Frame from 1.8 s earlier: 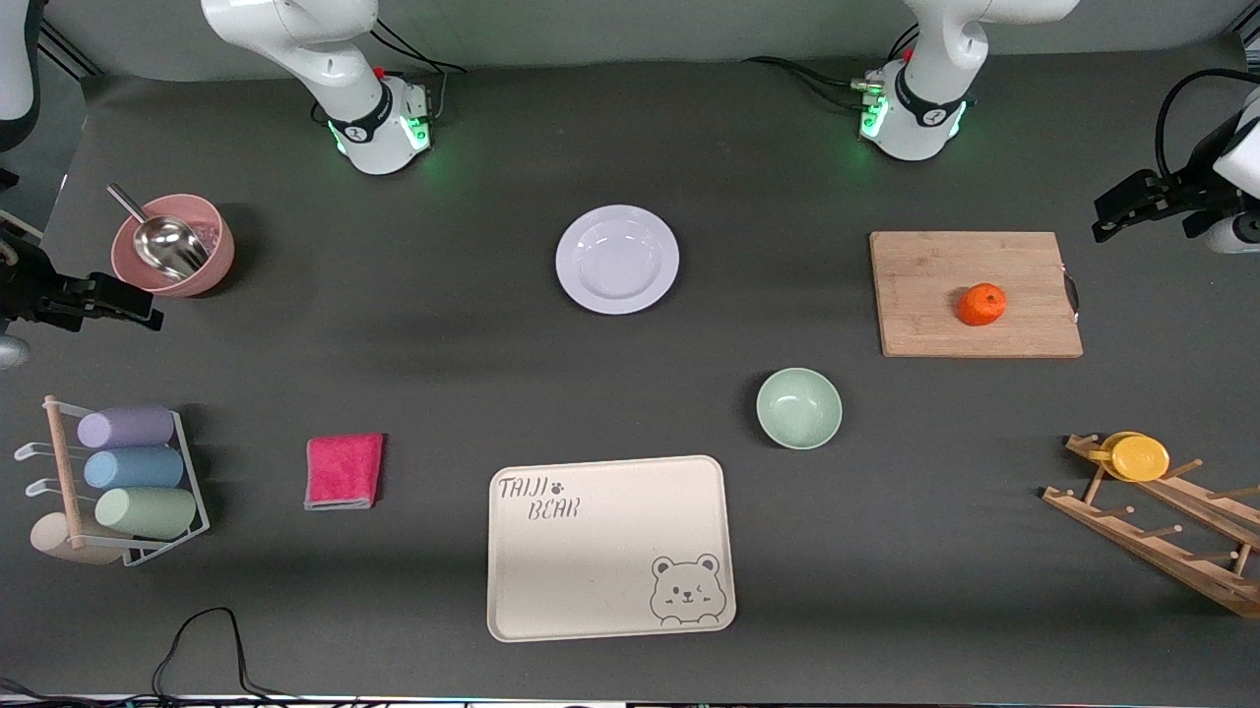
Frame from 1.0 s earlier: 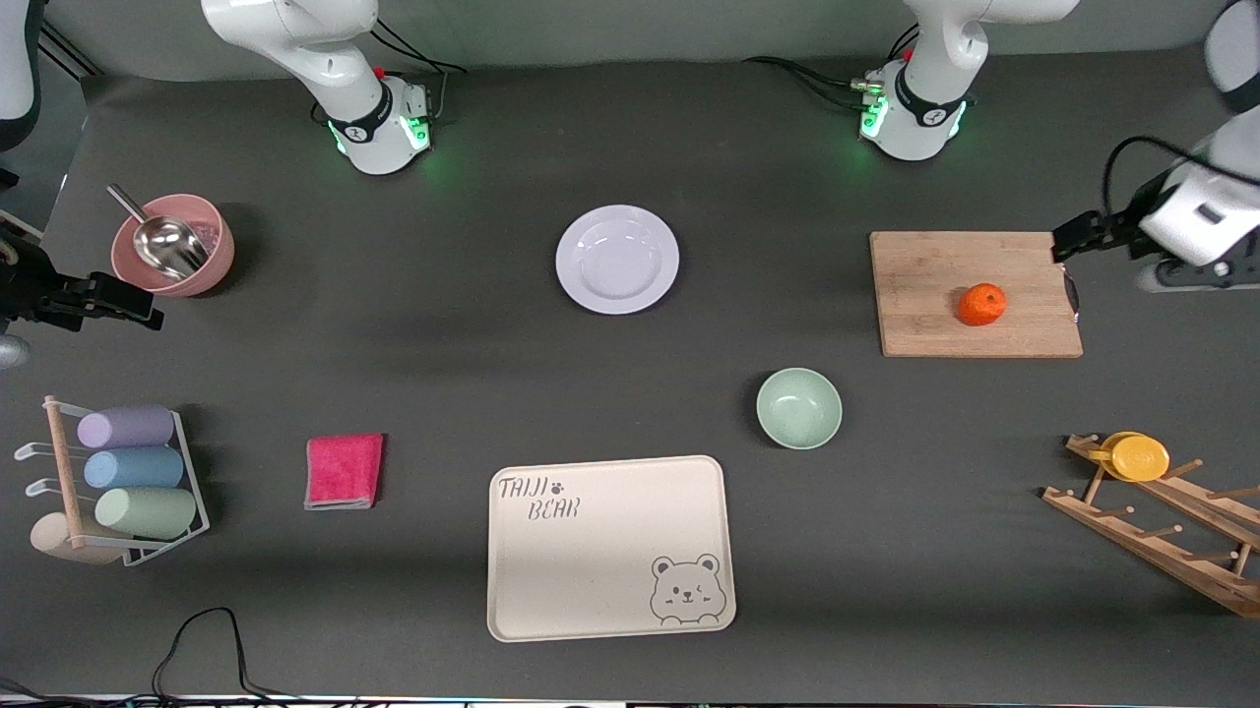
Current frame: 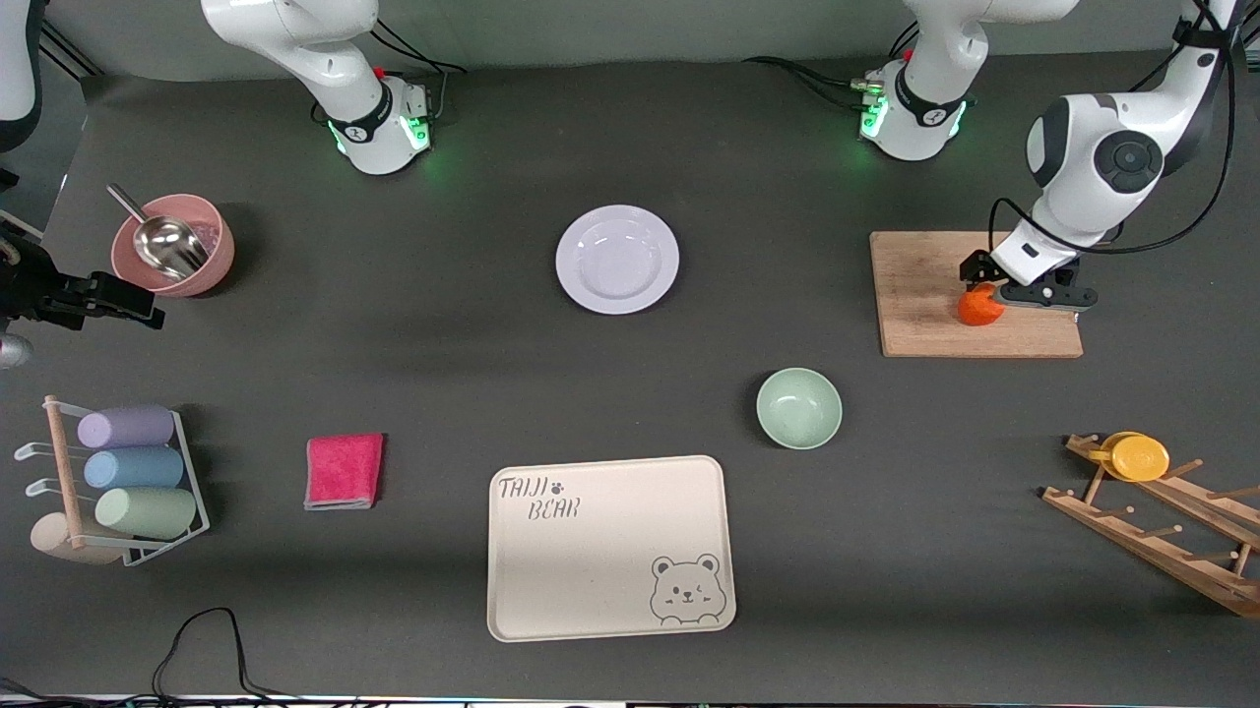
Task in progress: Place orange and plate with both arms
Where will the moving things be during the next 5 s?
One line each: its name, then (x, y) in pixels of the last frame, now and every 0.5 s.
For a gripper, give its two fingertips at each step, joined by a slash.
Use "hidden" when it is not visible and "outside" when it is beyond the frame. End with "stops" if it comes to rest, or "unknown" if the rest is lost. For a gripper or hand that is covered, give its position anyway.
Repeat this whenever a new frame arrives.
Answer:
orange: (982, 303) (982, 303) (982, 304) (981, 306) (981, 307) (974, 309) (958, 310) (903, 304) (794, 278) (679, 256) (626, 252)
robot's left gripper: (971, 287)/(1027, 291) (982, 290)/(1037, 294) (985, 288)/(1040, 290) (980, 293)/(1034, 294) (967, 302)/(1020, 304) (966, 306)/(1004, 307) (949, 306)/(986, 307) (888, 308)/(928, 303) (777, 279)/(816, 268) (646, 254)/(683, 242) (604, 253)/(638, 246)
robot's right gripper: (85, 322)/(158, 322) (85, 322)/(158, 322) (85, 322)/(158, 322) (83, 322)/(157, 322) (83, 322)/(156, 322) (82, 322)/(155, 322) (82, 322)/(155, 322) (85, 322)/(158, 322) (87, 322)/(160, 322) (107, 313)/(177, 312) (197, 265)/(261, 261)

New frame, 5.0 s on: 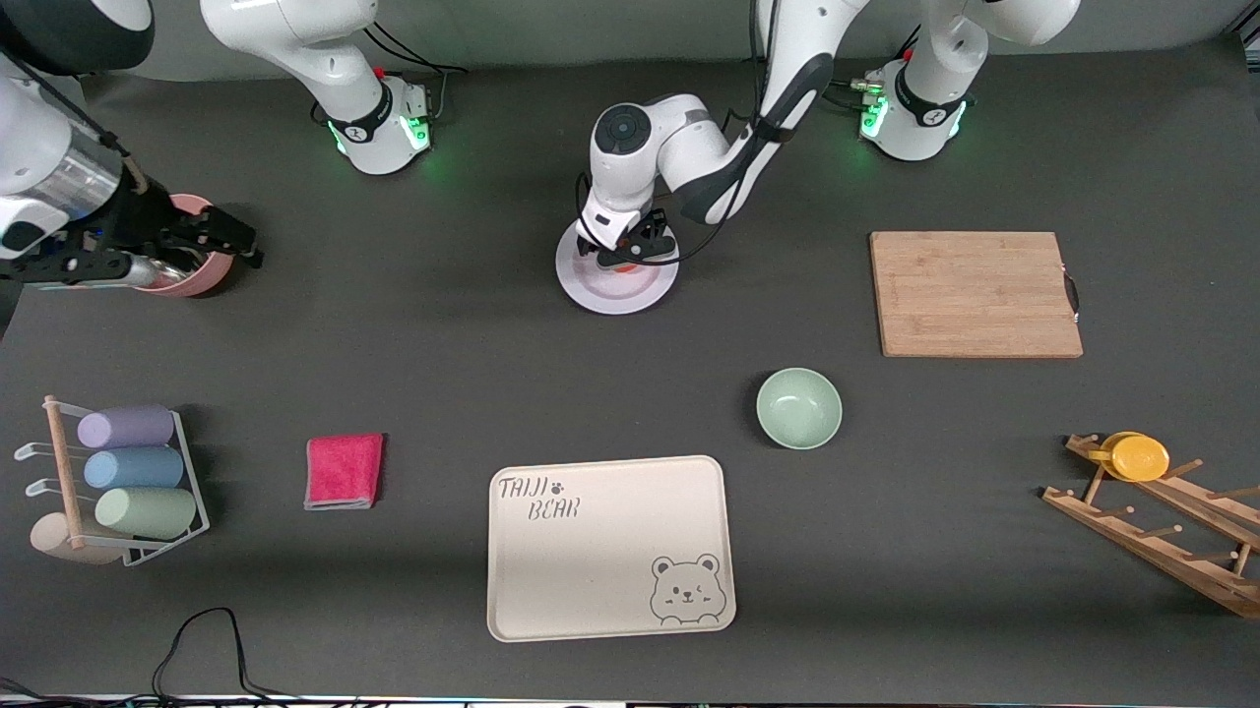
robot's left gripper: (605, 254)/(638, 246) (602, 265)/(650, 253) (730, 296)/(791, 278) (943, 319)/(1015, 299) (1087, 295)/(1165, 281) (1077, 270)/(1155, 260) (1078, 266)/(1158, 257) (1086, 255)/(1167, 247) (1075, 249)/(1155, 242) (1073, 249)/(1151, 242) (1068, 246)/(1145, 245)
robot's right gripper: (192, 266)/(256, 262) (290, 257)/(339, 249) (392, 264)/(424, 252) (458, 265)/(473, 245) (488, 269)/(497, 247) (524, 264)/(531, 243) (540, 261)/(546, 245) (551, 264)/(556, 253) (566, 265)/(571, 255) (572, 261)/(573, 259) (576, 264)/(577, 263)

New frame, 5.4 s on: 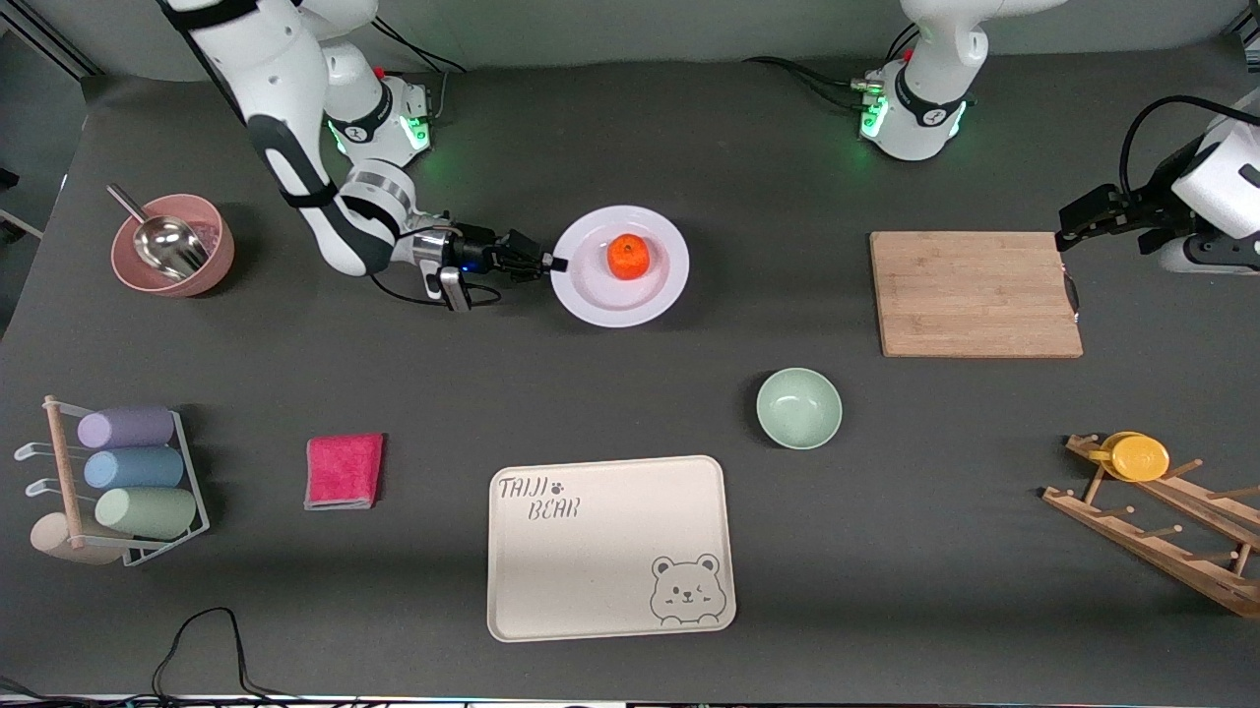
orange: (628, 256) (597, 275) (585, 361) (598, 440) (610, 520) stops
pale lavender plate: (620, 265) (589, 287) (575, 374) (587, 454) (599, 534) stops
robot's left gripper: (1062, 244)/(1140, 246) (1058, 244)/(1135, 247) (1061, 244)/(1139, 247) (1098, 239)/(1180, 238) stops
robot's right gripper: (569, 267)/(569, 266) (527, 268)/(527, 267) (514, 369)/(514, 368) (528, 494)/(528, 494) (541, 536)/(541, 536) (562, 529)/(562, 529) (556, 532)/(556, 532) (541, 536)/(547, 534) (519, 540)/(528, 537) (438, 524)/(459, 523) (269, 458)/(322, 445)

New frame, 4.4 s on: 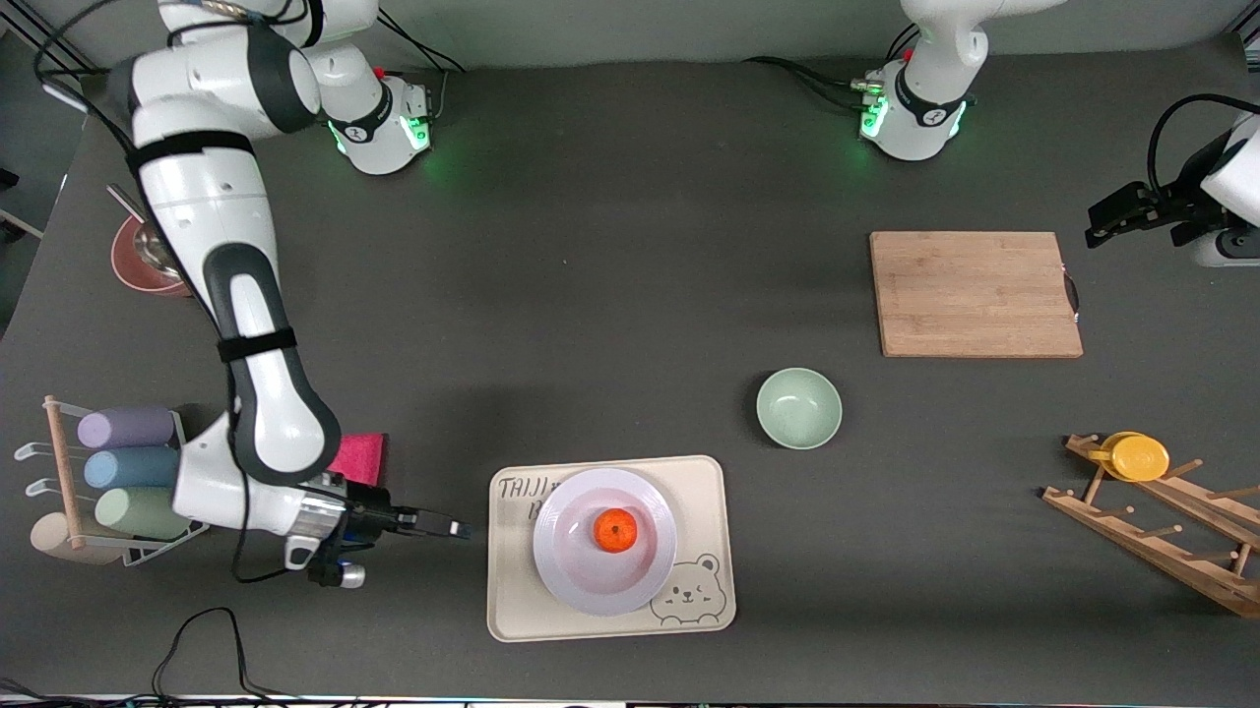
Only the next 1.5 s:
robot's right gripper: (449, 530)/(468, 530) (296, 467)/(343, 456) (122, 370)/(193, 364) (81, 339)/(154, 337)

